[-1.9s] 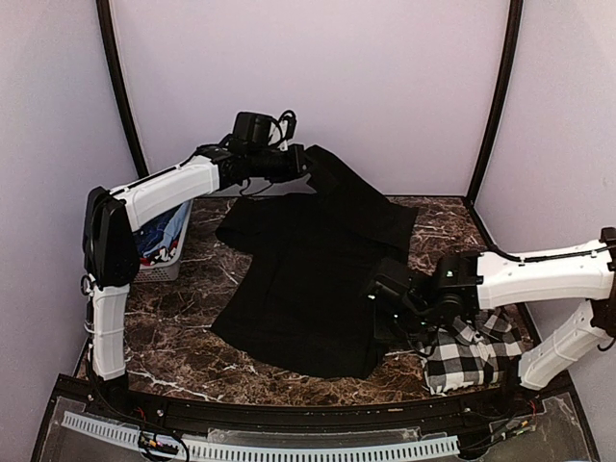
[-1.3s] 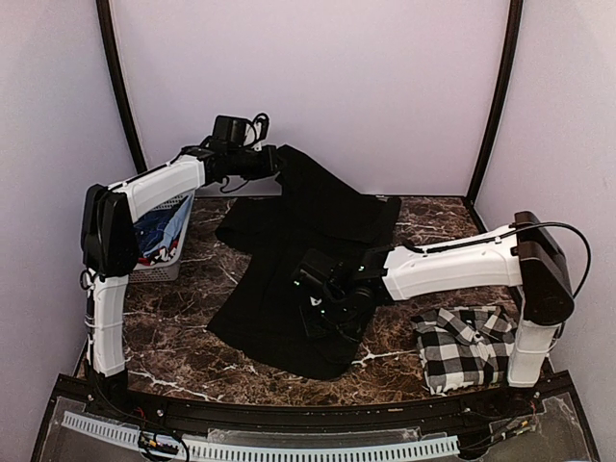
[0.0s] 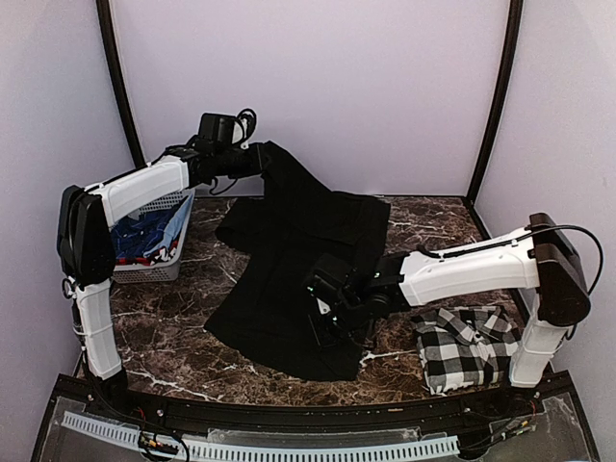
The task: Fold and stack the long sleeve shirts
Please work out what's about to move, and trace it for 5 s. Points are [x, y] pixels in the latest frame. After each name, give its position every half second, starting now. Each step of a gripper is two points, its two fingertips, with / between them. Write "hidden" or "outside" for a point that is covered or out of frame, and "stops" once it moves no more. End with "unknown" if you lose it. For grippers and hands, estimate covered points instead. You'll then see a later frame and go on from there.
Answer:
black long sleeve shirt: [299, 269] [299, 269] [299, 273] [299, 274] [299, 274] [299, 275] [299, 276] [299, 279] [299, 283] stops
robot's left gripper: [269, 161]/[270, 161] [269, 163]/[269, 162] [266, 171]/[266, 170] [264, 176]/[264, 175] [271, 175]/[271, 175] [262, 188]/[263, 188] [258, 194]/[259, 194] [256, 207]/[256, 207] [277, 218]/[278, 218] [328, 290]/[328, 290] [332, 322]/[332, 322]
robot's right gripper: [314, 345]/[315, 345] [316, 351]/[317, 350] [307, 352]/[326, 348] [350, 249]/[364, 253] [366, 233]/[373, 235] [357, 224]/[360, 226] [357, 230]/[362, 232] [353, 224]/[360, 229] [353, 224]/[360, 228] [374, 192]/[382, 197] [384, 218]/[393, 222]

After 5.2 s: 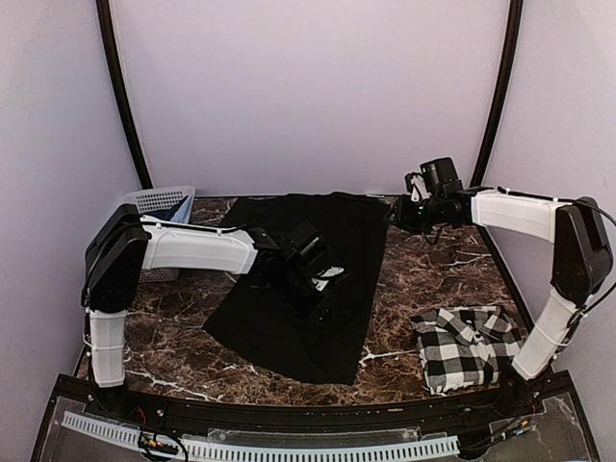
black long sleeve shirt: [301, 286] [301, 286] [301, 286] [301, 286] [301, 286] [301, 286] [310, 286] stops
robot's left gripper: [335, 329]/[336, 330] [339, 335]/[339, 335] [337, 342]/[339, 342] [335, 337]/[351, 342] [321, 319]/[337, 323] [270, 302]/[278, 302] [283, 318]/[290, 320] [289, 321]/[303, 321] [235, 355]/[254, 355] [244, 362]/[257, 361] [239, 368]/[252, 368]
robot's right gripper: [384, 219]/[393, 223] [382, 228]/[391, 232] [379, 233]/[389, 237] [369, 242]/[379, 245] [341, 268]/[351, 269] [339, 286]/[347, 287] [358, 271]/[365, 273] [366, 263]/[375, 264] [339, 310]/[350, 306] [342, 330]/[354, 325] [346, 325]/[358, 320]

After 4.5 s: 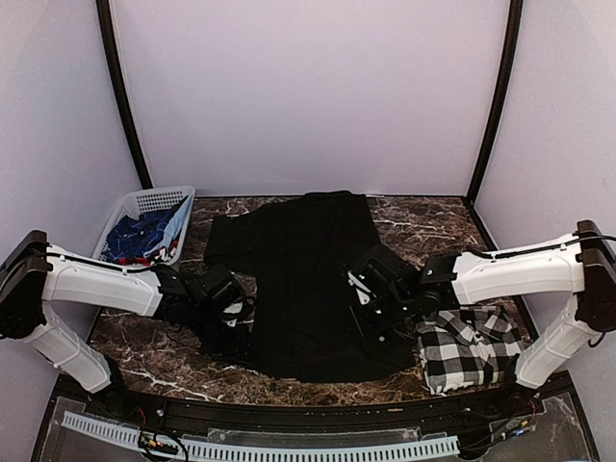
black long sleeve shirt: [315, 286] [315, 286] [318, 283] [322, 274] stops
robot's left gripper: [244, 362]/[257, 362] [240, 368]/[252, 368] [281, 334]/[282, 334] [316, 291]/[317, 291] [317, 269]/[317, 269] [316, 264]/[316, 264] [316, 264]/[316, 264] [305, 268]/[306, 268] [305, 268]/[305, 268] [305, 270]/[305, 270] [294, 279]/[294, 279]
robot's right gripper: [343, 329]/[355, 325] [346, 324]/[358, 320] [348, 319]/[360, 315] [353, 314]/[367, 309] [350, 319]/[369, 310] [317, 333]/[357, 310] [332, 335]/[374, 314] [353, 335]/[394, 314] [319, 338]/[363, 315] [325, 343]/[367, 322] [349, 347]/[390, 325]

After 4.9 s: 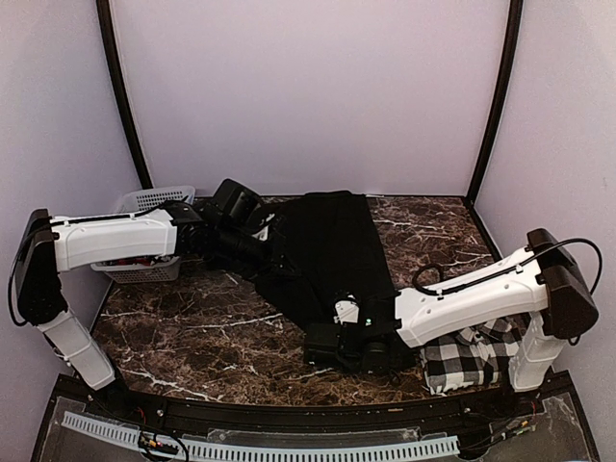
black long sleeve shirt: [320, 273] [317, 279] [315, 285] [309, 289] [307, 293] stops
robot's left gripper: [299, 275]/[299, 274] [275, 298]/[275, 298] [251, 353]/[251, 353] [234, 363]/[234, 363] [220, 370]/[227, 368] [213, 320]/[236, 312] [227, 240]/[250, 235] [210, 234]/[229, 230] [208, 248]/[229, 243] [222, 246]/[224, 246] [222, 241]/[223, 241]
robot's right gripper: [348, 350]/[388, 327] [353, 352]/[392, 328] [347, 358]/[384, 330] [331, 361]/[349, 349] [336, 381]/[343, 376] [309, 329]/[333, 317] [317, 257]/[343, 253] [317, 258]/[342, 254] [315, 261]/[338, 258] stops

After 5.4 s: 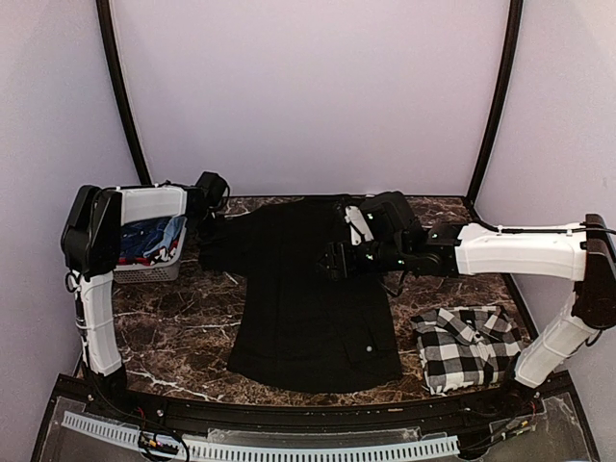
robot's left gripper: [208, 244]/[219, 241] [199, 255]/[216, 251] [207, 257]/[220, 254] [216, 253]/[216, 253] [216, 235]/[217, 235] [198, 256]/[213, 254] [195, 257]/[215, 253] [205, 253]/[207, 253] [233, 233]/[234, 232] [272, 256]/[282, 258] [257, 246]/[276, 245]
robot's right gripper: [314, 263]/[338, 260] [315, 265]/[338, 262] [314, 268]/[337, 265] [313, 271]/[336, 267] [313, 272]/[336, 268] [315, 277]/[338, 273] [317, 281]/[340, 277] [317, 282]/[339, 278] [317, 282]/[339, 278] [318, 280]/[341, 277] [320, 279]/[343, 276]

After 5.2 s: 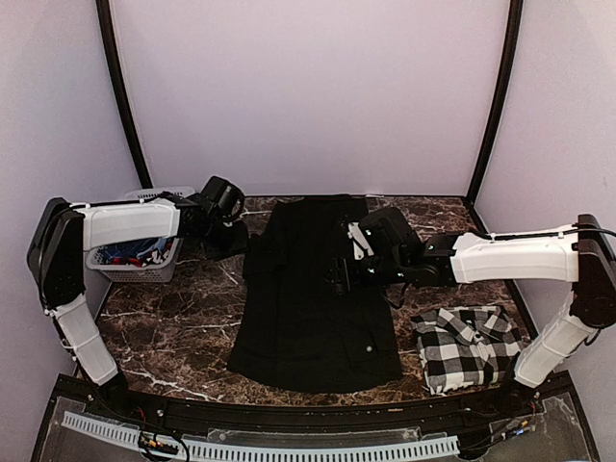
robot's left gripper: [232, 253]/[250, 247] [241, 275]/[251, 260] [246, 278]/[252, 263] [249, 275]/[249, 274] [249, 255]/[249, 255] [245, 225]/[245, 225] [266, 217]/[266, 217] [288, 258]/[298, 260] [231, 239]/[247, 236] [206, 259]/[223, 256] [209, 260]/[222, 257]
robot's right gripper: [321, 278]/[345, 275] [322, 280]/[345, 276] [323, 283]/[346, 279] [321, 279]/[344, 273] [322, 277]/[346, 271] [323, 273]/[347, 267] [323, 262]/[348, 257] [325, 256]/[351, 253] [325, 256]/[351, 254] [326, 260]/[351, 257] [335, 240]/[361, 238]

